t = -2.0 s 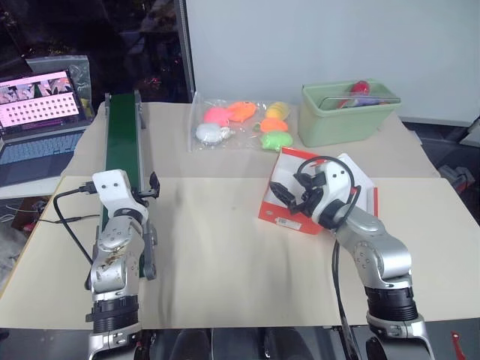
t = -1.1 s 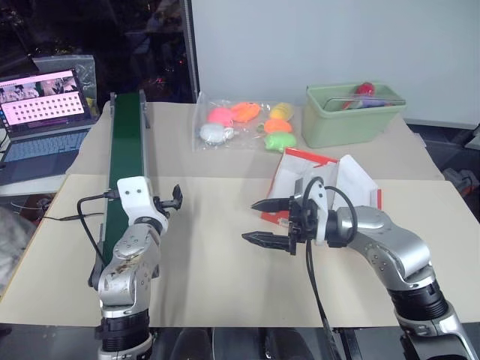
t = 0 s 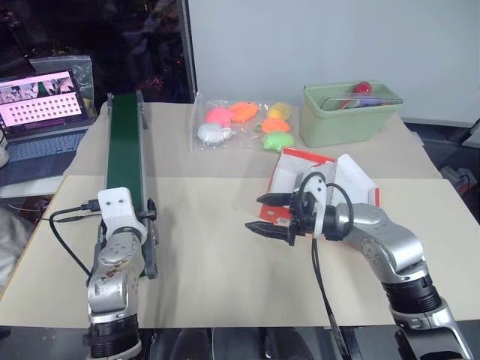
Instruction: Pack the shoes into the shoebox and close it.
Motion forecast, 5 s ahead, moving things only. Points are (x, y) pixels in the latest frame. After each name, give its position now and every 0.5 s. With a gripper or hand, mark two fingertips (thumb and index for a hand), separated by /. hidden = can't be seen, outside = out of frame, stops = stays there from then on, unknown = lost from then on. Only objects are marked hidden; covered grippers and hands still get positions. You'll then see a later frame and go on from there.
white sneaker with brown logo: (1, 156) (12, 134) (60, 101) (120, 93) (118, 111) (118, 131) (117, 154) (116, 178) (120, 181) (192, 142) (222, 141)
left gripper: (109, 197)/(150, 200) (115, 196)/(156, 198) (115, 194)/(156, 196) (114, 194)/(155, 196) (111, 193)/(152, 194) (97, 186)/(139, 186) (89, 189)/(131, 189) (93, 188)/(135, 187) (102, 182)/(137, 182) (179, 144)/(205, 146) (215, 149)/(237, 151)
right gripper: (245, 225)/(257, 200) (245, 222)/(257, 197) (248, 220)/(261, 196) (247, 221)/(261, 197) (247, 221)/(262, 198) (247, 220)/(262, 197) (246, 220)/(260, 196) (247, 219)/(260, 196) (247, 216)/(262, 193) (244, 131)/(251, 147) (232, 137)/(237, 160)
human hand on the left: outside outside (58, 113)/(70, 107) (114, 92)/(128, 96) outside outside outside outside outside outside outside

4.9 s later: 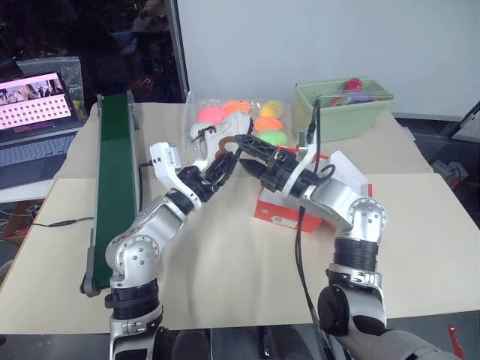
white sneaker with brown logo: (222, 141) (221, 141) (217, 138) (215, 140) (263, 121) (310, 154) (317, 186) (313, 193) (309, 198) stops
white sneaker with brown logo: hidden hidden hidden hidden hidden hidden hidden hidden hidden (9, 144) (83, 110)
left gripper: (215, 149)/(237, 151) (215, 149)/(236, 151) (209, 148)/(230, 150) (206, 149)/(229, 151) (209, 170)/(236, 171) (225, 184)/(253, 192) (235, 197)/(260, 216) (250, 213)/(267, 247) (251, 214)/(267, 247) (200, 169)/(229, 187) (118, 186)/(157, 190)
right gripper: (235, 137)/(239, 160) (223, 136)/(229, 156) (222, 142)/(226, 153) (221, 146)/(225, 154) (267, 123)/(269, 131) (315, 151)/(319, 149) (322, 181)/(326, 177) (317, 189)/(321, 184) (302, 178)/(315, 168) (276, 146)/(302, 133) (250, 201)/(266, 177)
human hand on the left: outside outside outside outside outside outside outside outside outside (7, 162)/(15, 147) (81, 114)/(89, 105)

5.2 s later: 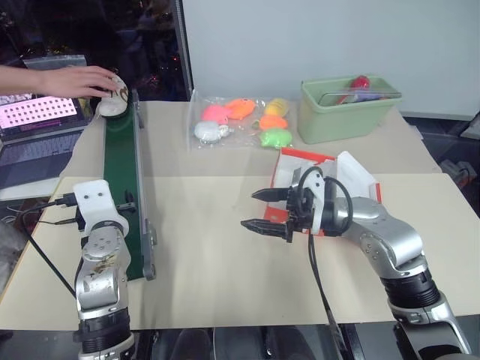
white sneaker with brown logo: (113, 96) (116, 114) (116, 135) (117, 160) (119, 181) (121, 190) (121, 190) (137, 182) (175, 165) (213, 148) (228, 141)
left gripper: (85, 192)/(127, 191) (89, 192)/(131, 191) (91, 188)/(134, 188) (88, 174)/(131, 175) (93, 187)/(133, 189) (96, 196)/(125, 201) (96, 196)/(123, 200) (114, 191)/(138, 192) (152, 176)/(175, 175) (190, 162)/(212, 159) (204, 155)/(227, 152)
right gripper: (240, 223)/(251, 195) (239, 224)/(250, 196) (237, 223)/(249, 195) (235, 220)/(248, 194) (234, 220)/(247, 194) (235, 219)/(249, 193) (236, 215)/(251, 189) (236, 202)/(250, 182) (235, 177)/(246, 169) (233, 152)/(242, 156) (233, 143)/(239, 151)

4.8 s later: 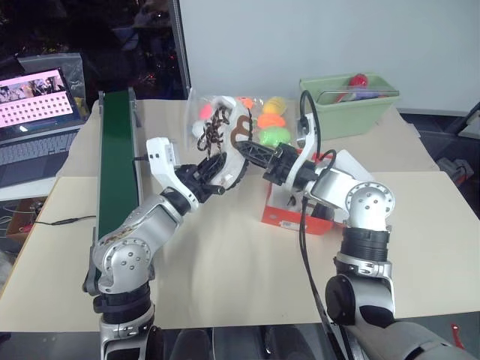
white sneaker with brown logo: (311, 199) (311, 199) (311, 199) (311, 199) (311, 199) (310, 199) (306, 198) (302, 198) (302, 197) (301, 195) (302, 193)
white sneaker with brown logo: (229, 142) (226, 139) (223, 137) (249, 146) (282, 159) (299, 178) (289, 181) (279, 184) (276, 187) (272, 190) (272, 191)
red shoebox with hinged lid: (321, 195) (321, 195) (321, 195) (321, 195) (321, 195) (320, 195) (314, 193) (309, 191) (307, 191) stops
left gripper: (205, 156)/(227, 153) (202, 153)/(228, 152) (199, 151)/(229, 150) (209, 168)/(233, 173) (222, 190)/(237, 203) (229, 203)/(240, 221) (229, 201)/(240, 219) (229, 200)/(240, 217) (228, 198)/(240, 214) (227, 195)/(239, 212) (227, 193)/(239, 210)
right gripper: (233, 144)/(240, 151) (232, 142)/(239, 149) (231, 139)/(237, 147) (257, 145)/(263, 150) (290, 155)/(294, 155) (304, 172)/(308, 168) (292, 179)/(297, 175) (281, 187)/(286, 182) (276, 190)/(281, 180) (272, 193)/(277, 178) (266, 199)/(277, 177)

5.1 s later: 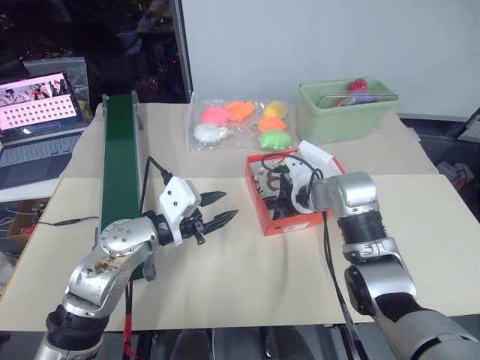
red shoebox with hinged lid: (305, 189) (307, 188) (306, 188) (307, 188) (307, 188) (303, 187) (301, 187) (311, 175) (291, 179) (284, 186) (283, 188)
left gripper: (227, 193)/(239, 210) (227, 191)/(239, 209) (227, 191)/(239, 209) (228, 191)/(240, 208) (234, 196)/(245, 213) (235, 201)/(245, 220) (235, 201)/(244, 220) (234, 198)/(243, 217) stops
right gripper: (264, 201)/(278, 177) (273, 195)/(289, 172) (275, 185)/(289, 168) (295, 156)/(307, 153) (360, 225)/(366, 223) (344, 236)/(347, 224) (329, 223)/(335, 218) (347, 187)/(352, 185) (353, 147)/(358, 148) (296, 161)/(301, 158) (272, 180)/(277, 177)

